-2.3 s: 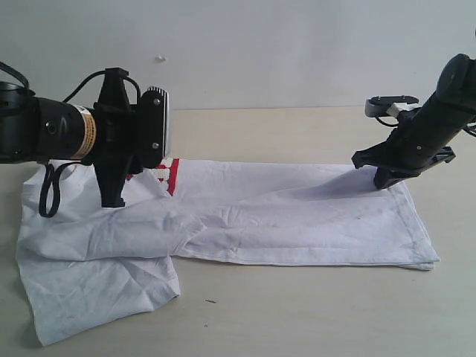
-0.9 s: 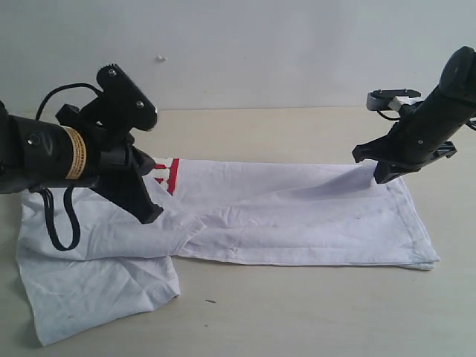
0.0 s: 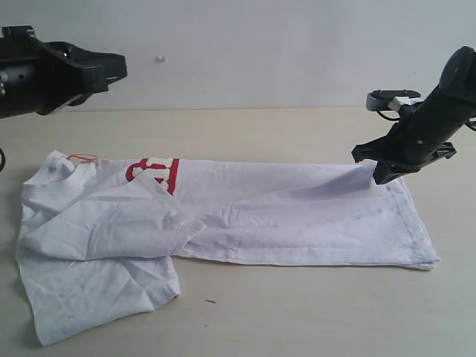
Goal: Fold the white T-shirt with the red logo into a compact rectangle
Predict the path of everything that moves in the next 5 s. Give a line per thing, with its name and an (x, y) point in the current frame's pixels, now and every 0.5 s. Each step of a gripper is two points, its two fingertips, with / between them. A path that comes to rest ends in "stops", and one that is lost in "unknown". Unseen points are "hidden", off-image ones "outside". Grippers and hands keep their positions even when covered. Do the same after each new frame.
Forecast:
white T-shirt with red logo: (210, 228) (210, 228) (210, 228) (210, 228) (210, 228) (210, 228) (210, 228) (216, 220) (223, 211) stops
robot's left gripper: (120, 68)/(121, 68) (59, 110)/(60, 110) (6, 200)/(6, 200) (111, 253)/(113, 277) (116, 270)/(119, 296) (122, 288)/(125, 313) (116, 296)/(118, 322) (114, 271)/(115, 274) (131, 202)/(131, 204) (130, 150)/(133, 197) (118, 180)/(119, 187)

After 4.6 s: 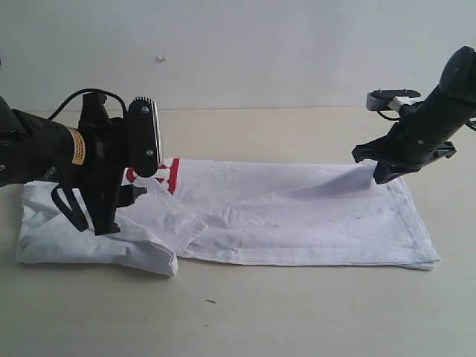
robot's left gripper: (132, 148)/(137, 192) (116, 203)/(116, 203) (115, 245)/(115, 246) (133, 244)/(134, 245) (123, 254)/(123, 255) (138, 237)/(138, 238) (101, 215)/(102, 221) (105, 211)/(103, 233) (111, 211)/(108, 247) (109, 224)/(109, 227) (122, 173)/(123, 197)

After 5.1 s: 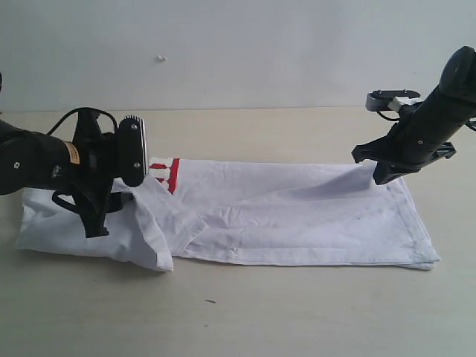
robot's left gripper: (123, 159)/(127, 198) (128, 127)/(148, 162) (134, 186)/(135, 186) (158, 238)/(158, 239) (162, 219)/(162, 220) (166, 233)/(166, 234) (164, 202)/(164, 202) (40, 154)/(54, 160) (23, 172)/(46, 172) (34, 188)/(55, 187) (52, 187)/(71, 185)

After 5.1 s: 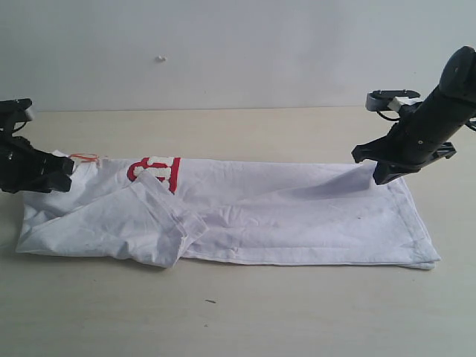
white T-shirt with red logo: (223, 211) (223, 211) (223, 212) (229, 212) (249, 210) (279, 209) (301, 212) (305, 216) stops
robot's left gripper: (52, 187)/(71, 185) (38, 173)/(67, 171) (41, 188)/(68, 182) (48, 186)/(49, 185) (107, 142)/(108, 142) (240, 126)/(241, 127) (328, 152)/(335, 155) (300, 110)/(330, 122) (179, 122)/(202, 130) (157, 114)/(181, 120) (157, 113)/(181, 119)
robot's right gripper: (379, 180)/(379, 180) (379, 180)/(379, 180) (379, 180)/(379, 180) (379, 171)/(379, 171) (374, 171)/(374, 171) (365, 120)/(375, 120) (364, 50)/(389, 54) (358, 64)/(383, 69) (356, 160)/(389, 166) (331, 187)/(363, 197) (310, 200)/(324, 204)

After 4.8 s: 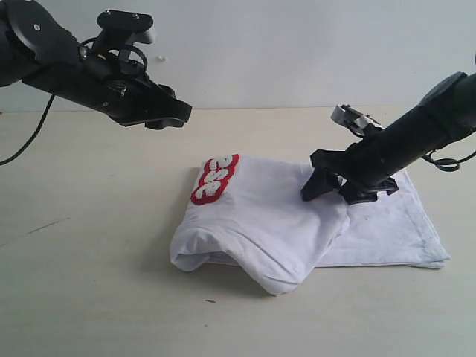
white T-shirt with red logo: (305, 216) (311, 211) (338, 202) (378, 194) (393, 204) (395, 210) (385, 209) (350, 208) (329, 208) (326, 206) (293, 207)
robot's left gripper: (157, 112)/(181, 119) (156, 114)/(181, 121) (156, 114)/(181, 120) (176, 126)/(199, 133) (176, 126)/(199, 133) (217, 149)/(236, 161) (255, 182)/(255, 182) (237, 162)/(237, 163) (219, 145)/(220, 145) (214, 145)/(214, 146) (202, 150)/(202, 150)
robot's right gripper: (306, 197)/(333, 206) (317, 190)/(321, 191) (367, 151)/(372, 151) (431, 109)/(437, 107) (471, 148)/outside (451, 139)/outside (405, 212)/(405, 212) (340, 208)/(341, 208) (329, 156)/(330, 156) (336, 209)/(336, 209) (285, 202)/(285, 202)

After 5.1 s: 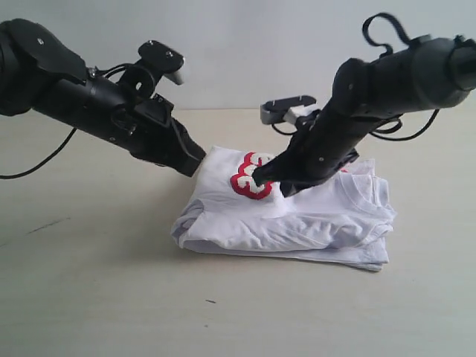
white T-shirt with red logo: (288, 208) (286, 207) (282, 207) (272, 206) (262, 205) (254, 205) stops
robot's left gripper: (197, 154)/(198, 155) (197, 231)/(197, 232) (189, 189)/(189, 189) (201, 184)/(201, 184) (181, 172)/(181, 173) (180, 163)/(181, 164) (184, 171)/(184, 171) (154, 132)/(155, 133) (98, 66)/(98, 67) outside outside
robot's right gripper: (285, 193)/(286, 193) (314, 223)/(314, 223) (342, 205)/(342, 205) (330, 200)/(330, 200) (309, 195)/(310, 195) (309, 162)/(309, 162) (325, 148)/(325, 148) (341, 118)/(341, 118) (397, 43)/(397, 43) (462, 9)/(462, 9) (365, 177)/(366, 177)

